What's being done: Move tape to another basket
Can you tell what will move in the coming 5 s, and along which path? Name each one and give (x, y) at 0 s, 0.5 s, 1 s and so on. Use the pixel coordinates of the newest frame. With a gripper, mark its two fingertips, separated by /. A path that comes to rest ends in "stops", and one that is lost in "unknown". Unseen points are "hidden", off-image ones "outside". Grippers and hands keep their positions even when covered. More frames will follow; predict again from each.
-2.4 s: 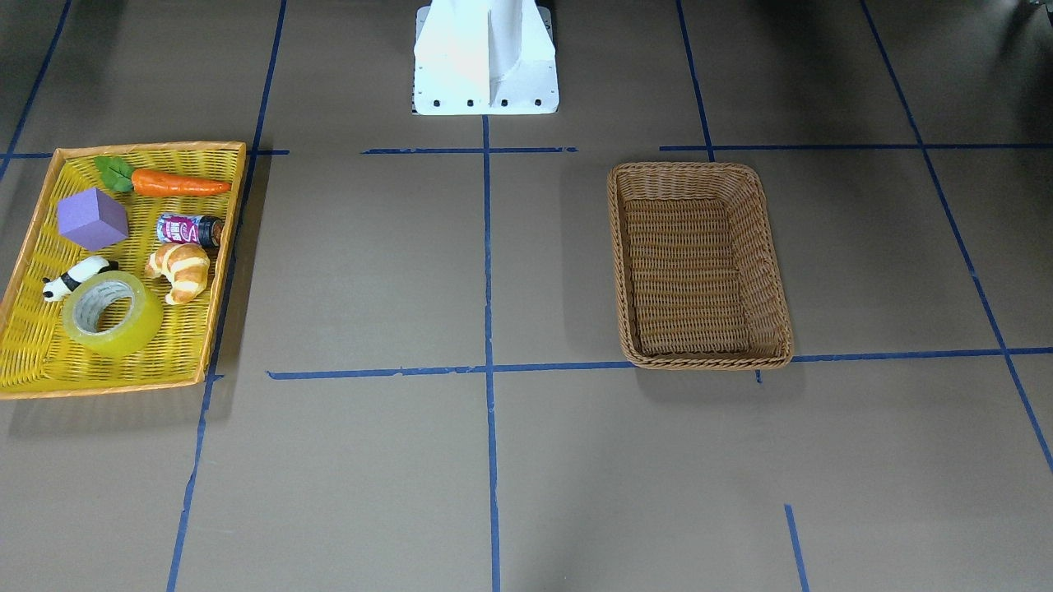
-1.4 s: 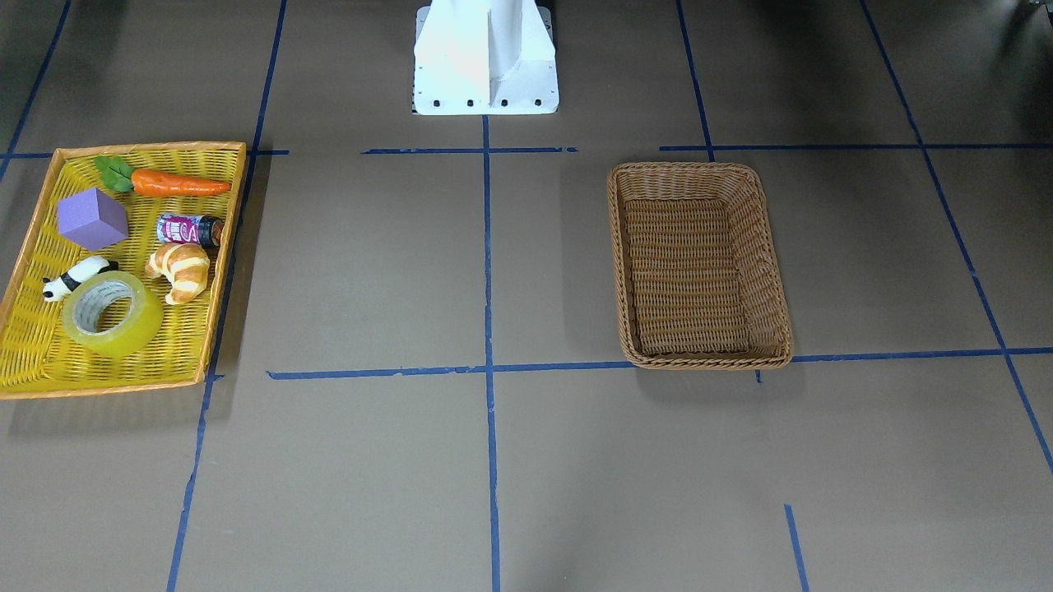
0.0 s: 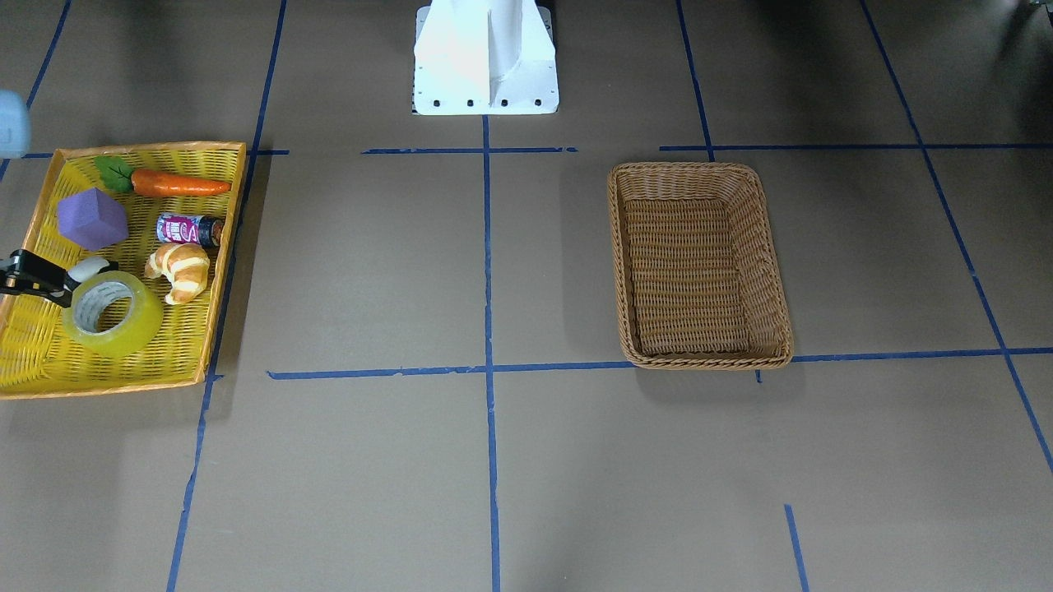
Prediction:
yellow tape roll: (112, 312) (112, 312) (112, 313) (112, 314) (106, 312) (87, 307) (110, 292) (180, 267) (255, 240) (291, 219) (327, 197)
robot's left gripper: outside outside outside outside outside outside outside outside/(1026, 263) (930, 279)/(881, 283) (787, 261)/(749, 266) (729, 220)/(704, 222)
robot's right gripper: (70, 301)/(1, 312) (99, 303)/(33, 316) (111, 314)/(46, 326) (110, 318)/(52, 329) (91, 325)/(76, 328) (69, 324)/(54, 327) (74, 300)/(59, 304) (169, 273)/(156, 276) (243, 246)/(232, 249) (310, 225)/(302, 229) (332, 206)/(325, 210)

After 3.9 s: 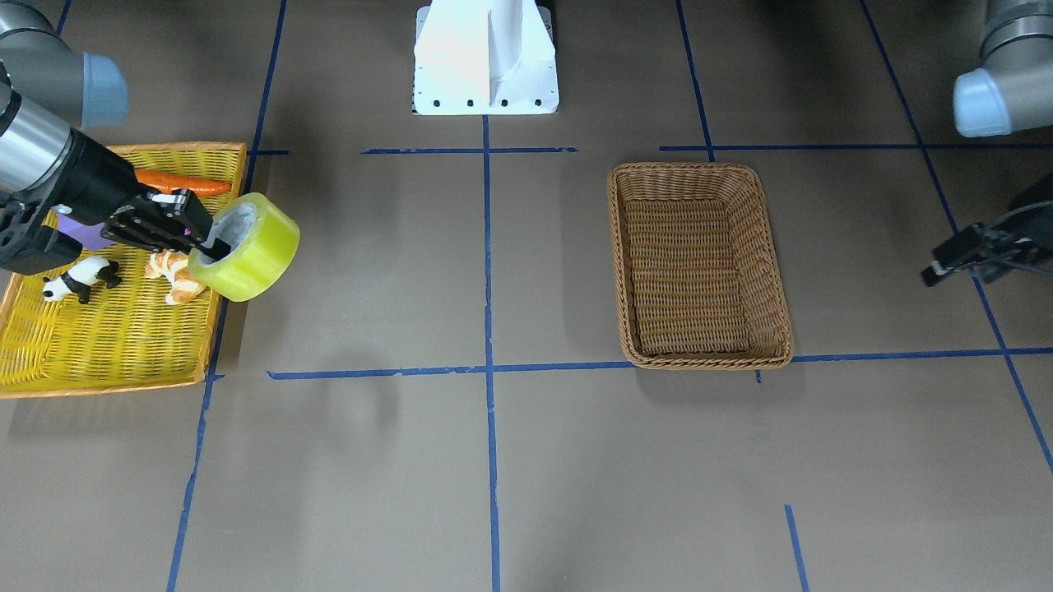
yellow tape roll: (245, 247) (281, 225) (317, 203) (350, 179) (372, 146) (404, 103) (437, 60) (451, 45) (459, 42) (466, 40) (472, 41)
robot's left gripper: (980, 278)/(926, 280) (815, 270)/(774, 275) (742, 233)/(713, 236) (708, 192)/(691, 190) (659, 165)/(653, 157) (591, 125)/(583, 108) (542, 86)/(531, 62) (511, 66)/(501, 41) (492, 50)/(483, 24) (481, 43)/(473, 18) (475, 40)/(467, 15)
robot's right gripper: (228, 254)/(216, 257) (292, 232)/(283, 235) (331, 209)/(323, 213) (338, 192)/(332, 196) (368, 158)/(363, 164) (407, 108)/(404, 116) (439, 71)/(437, 80) (457, 52)/(455, 61) (462, 53)/(459, 62) (466, 54)/(464, 62) (477, 50)/(475, 58)

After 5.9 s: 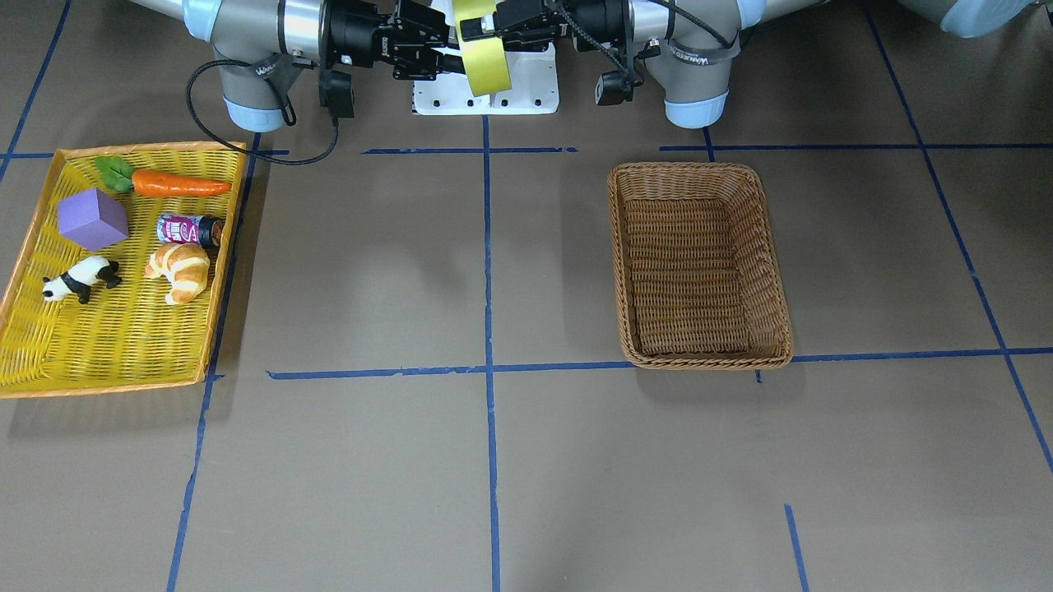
yellow tape roll: (480, 44) (497, 46) (513, 48) (565, 107) (617, 166) (650, 190) (684, 214) (711, 236) (703, 240) (695, 244) (689, 247)
robot's left gripper: (466, 38)/(463, 30) (465, 31)/(463, 25) (498, 38)/(496, 31) (553, 98)/(549, 93) (591, 165)/(583, 161) (642, 218)/(631, 214) (669, 239)/(657, 236) (682, 227)/(668, 225) (684, 221)/(671, 220) (684, 231)/(670, 230) (725, 244)/(668, 241)
robot's right gripper: (477, 44)/(472, 64) (470, 35)/(461, 72) (463, 44)/(454, 81) (417, 112)/(397, 147) (348, 208)/(307, 242) (274, 274)/(215, 300) (188, 268)/(108, 286) (95, 251)/(2, 268) outside outside outside

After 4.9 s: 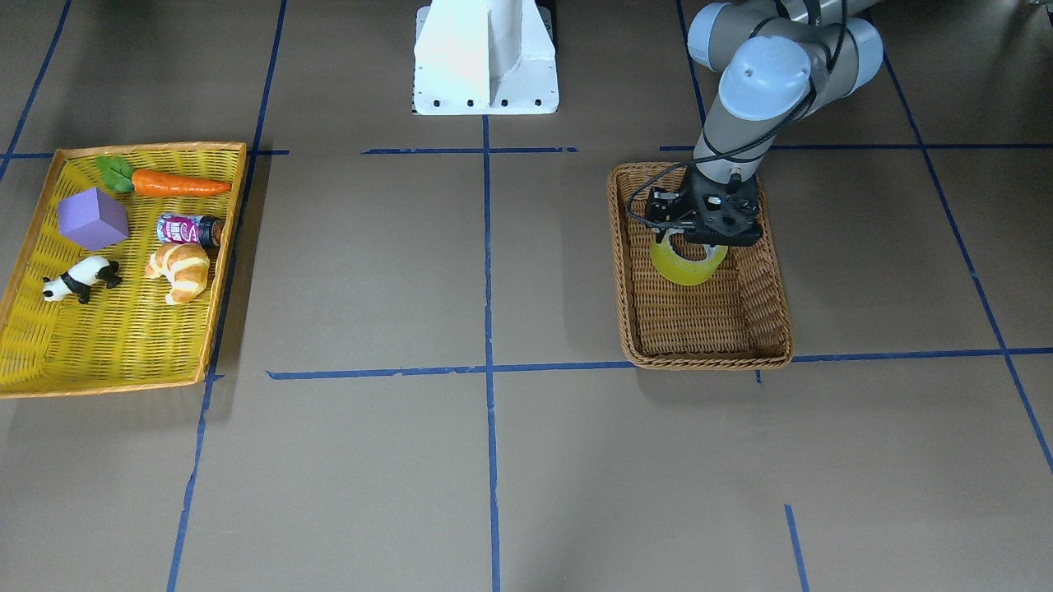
robot's left gripper: (705, 240)/(662, 237) (790, 260)/(727, 256) (923, 266)/(854, 260) (1051, 245)/(986, 239) outside outside stops

